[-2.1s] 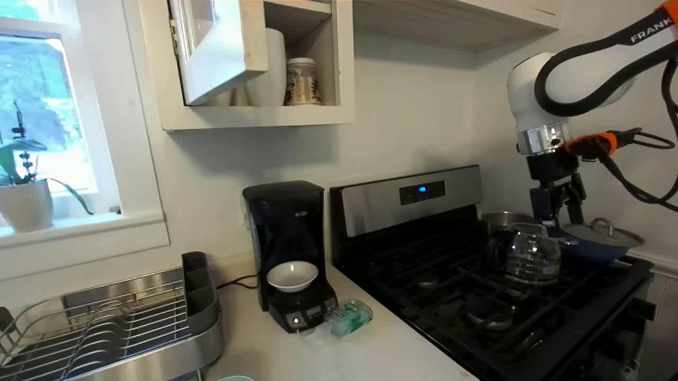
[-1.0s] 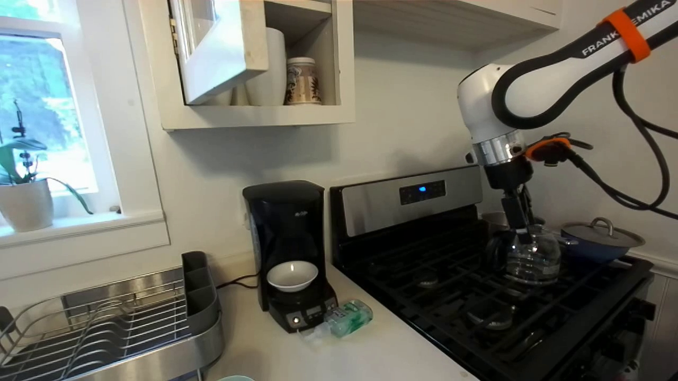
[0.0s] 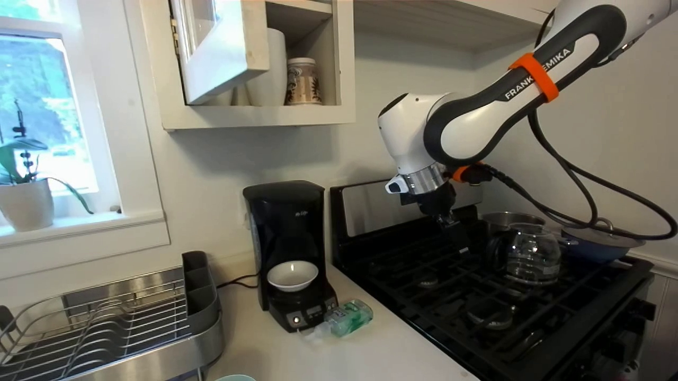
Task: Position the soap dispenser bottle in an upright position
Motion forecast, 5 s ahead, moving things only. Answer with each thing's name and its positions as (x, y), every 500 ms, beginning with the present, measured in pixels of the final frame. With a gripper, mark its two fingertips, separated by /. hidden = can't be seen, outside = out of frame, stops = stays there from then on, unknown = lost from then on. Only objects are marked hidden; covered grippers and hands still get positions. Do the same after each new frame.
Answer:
gripper: (449, 237)/(464, 257) (420, 243)/(439, 262) (387, 264)/(410, 284) (377, 292)/(405, 309) (376, 285)/(404, 301) (370, 288)/(396, 303) (358, 293)/(383, 310) (349, 298)/(374, 316) (347, 309)/(372, 327) (355, 318)/(376, 340) (356, 313)/(367, 342)

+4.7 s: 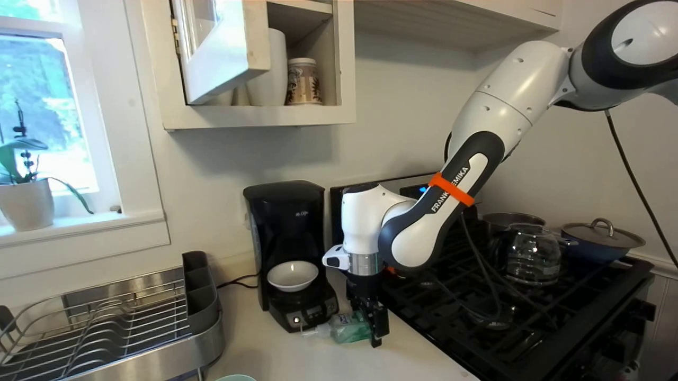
clear soap dispenser bottle with green liquid: (343, 329) (345, 329) (346, 329) (358, 333) (379, 340) (399, 347) stops
gripper: (357, 319)/(375, 343) (359, 308)/(368, 338) (369, 312)/(375, 336) (374, 313)/(380, 336) (401, 323)/(407, 348) (430, 331)/(442, 368) (428, 320)/(444, 355) (409, 292)/(418, 321) (404, 296)/(413, 325) (392, 309)/(398, 340) (384, 323)/(387, 355)

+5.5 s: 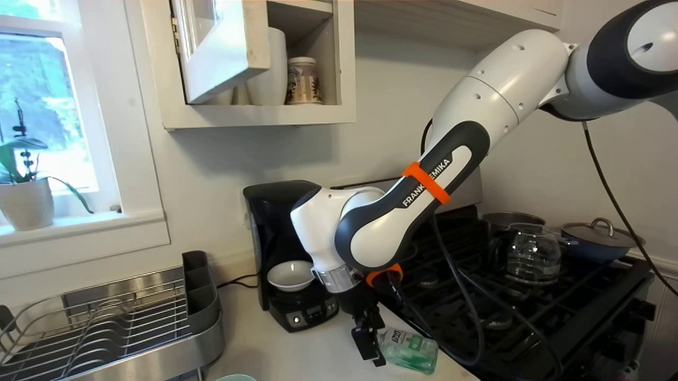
clear soap dispenser bottle with green liquid: (400, 348) (400, 348) (402, 349) (405, 349) (407, 349) (408, 349) (407, 349) (397, 352) (377, 345) (359, 327) (353, 308)
gripper: (380, 327)/(380, 361) (386, 327)/(379, 362) (391, 329)/(382, 362) (400, 331)/(390, 363) (403, 331)/(392, 361) (405, 333)/(396, 361) (406, 338)/(399, 361) (392, 344)/(388, 369) (367, 329)/(371, 360) (346, 313)/(354, 346) (339, 295)/(351, 326)

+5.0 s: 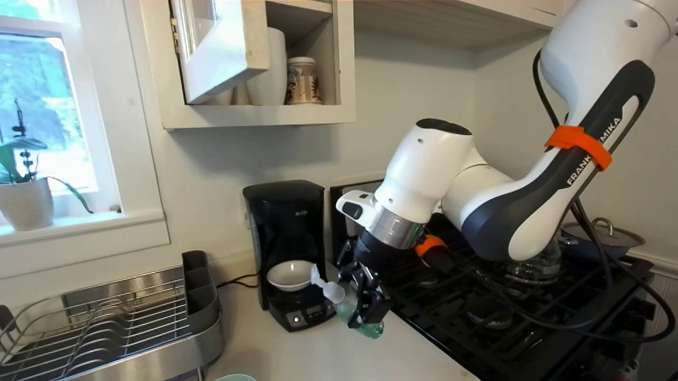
clear soap dispenser bottle with green liquid: (353, 308) (357, 308) (361, 309) (358, 320) (356, 331) (353, 338) (350, 336) stops
gripper: (339, 295)/(351, 326) (336, 284)/(350, 316) (346, 297)/(360, 326) (344, 301)/(358, 329) (343, 319)/(357, 347) (337, 325)/(352, 353) (335, 319)/(354, 354) (336, 316)/(354, 351) (347, 306)/(359, 340) (358, 307)/(363, 339) (360, 294)/(355, 320)

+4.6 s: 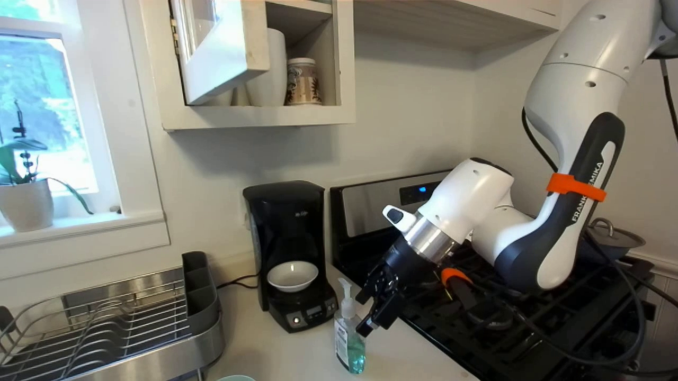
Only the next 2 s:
gripper: (358, 303)/(360, 333) (360, 295)/(356, 321) (367, 298)/(359, 322) (388, 346)/(369, 375) (413, 306)/(382, 326)

